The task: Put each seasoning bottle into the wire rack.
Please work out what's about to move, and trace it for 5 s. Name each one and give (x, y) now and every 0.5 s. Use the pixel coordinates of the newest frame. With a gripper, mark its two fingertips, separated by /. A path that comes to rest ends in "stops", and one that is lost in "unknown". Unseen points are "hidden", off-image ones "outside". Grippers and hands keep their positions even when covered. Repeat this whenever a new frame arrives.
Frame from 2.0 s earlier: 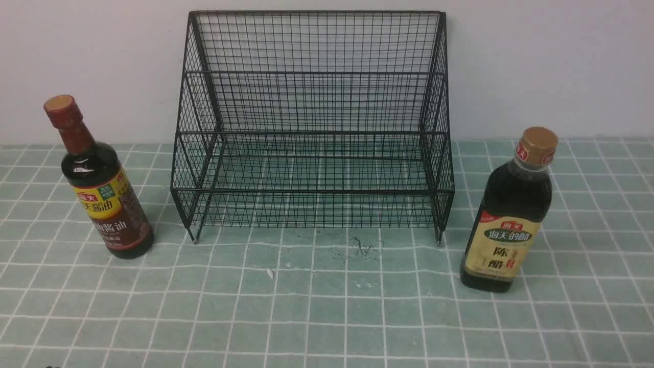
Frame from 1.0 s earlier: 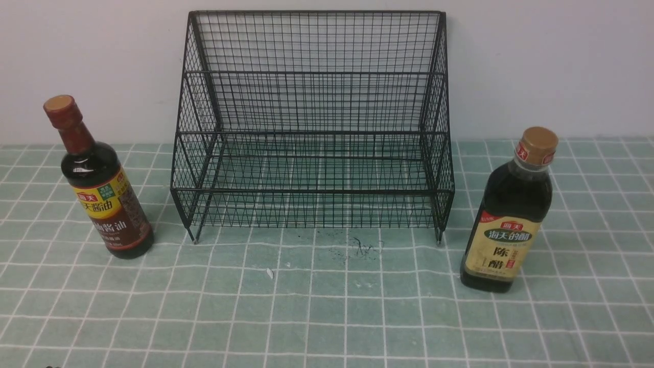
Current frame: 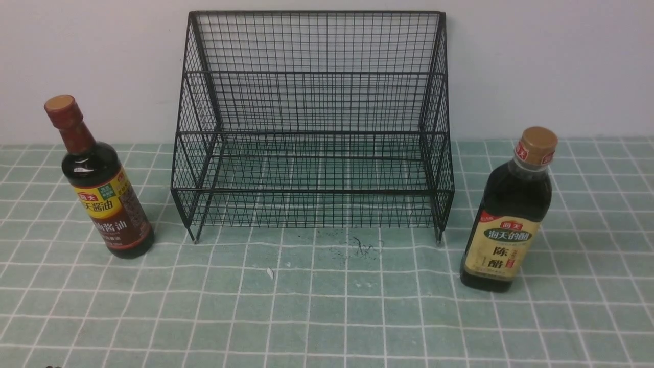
vinegar bottle with beige label: (509, 214) (509, 214) (509, 214) (521, 190) (513, 146) (422, 97) (422, 122) (415, 136) stops
robot's right gripper: outside (652, 152)/outside (520, 134)/(569, 126) (508, 168)/(536, 162) (520, 38)/(550, 33) (404, 8)/(430, 4) (401, 64)/(425, 57) (411, 61)/(449, 50) outside outside outside

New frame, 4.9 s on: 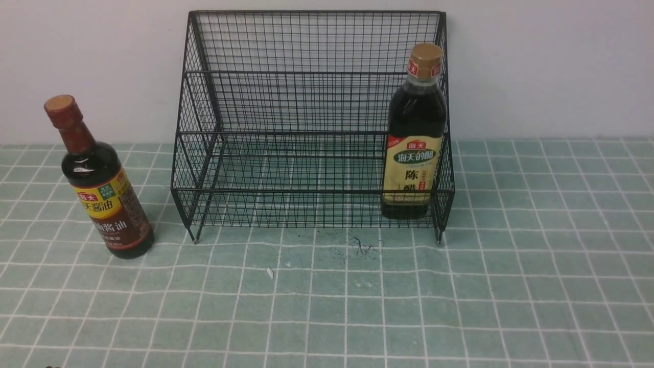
robot's left gripper: outside outside outside outside outside outside outside outside/(56, 104) (22, 106)/(88, 95) (27, 121)/(83, 113) (68, 112)/(96, 112)

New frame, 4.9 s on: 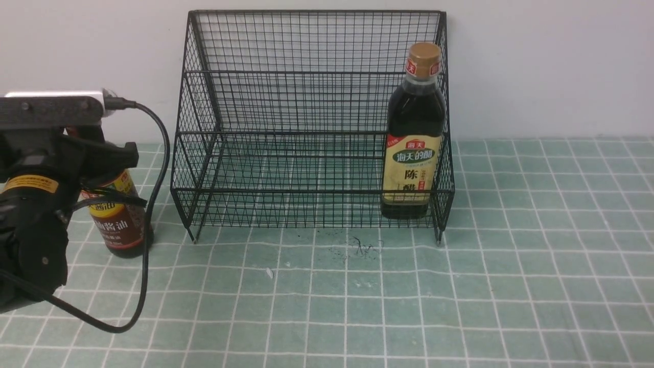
soy sauce bottle with red neck: (107, 185) (114, 178) (82, 80) (181, 98) (190, 103) (195, 106) (205, 122) (208, 136) (208, 143) stops
robot's left gripper: (66, 112)/(95, 112) (78, 101)/(107, 103) outside outside outside outside (191, 23)/(217, 26) (201, 67)/(224, 70) (179, 80)/(218, 85) (115, 125)/(117, 125) outside

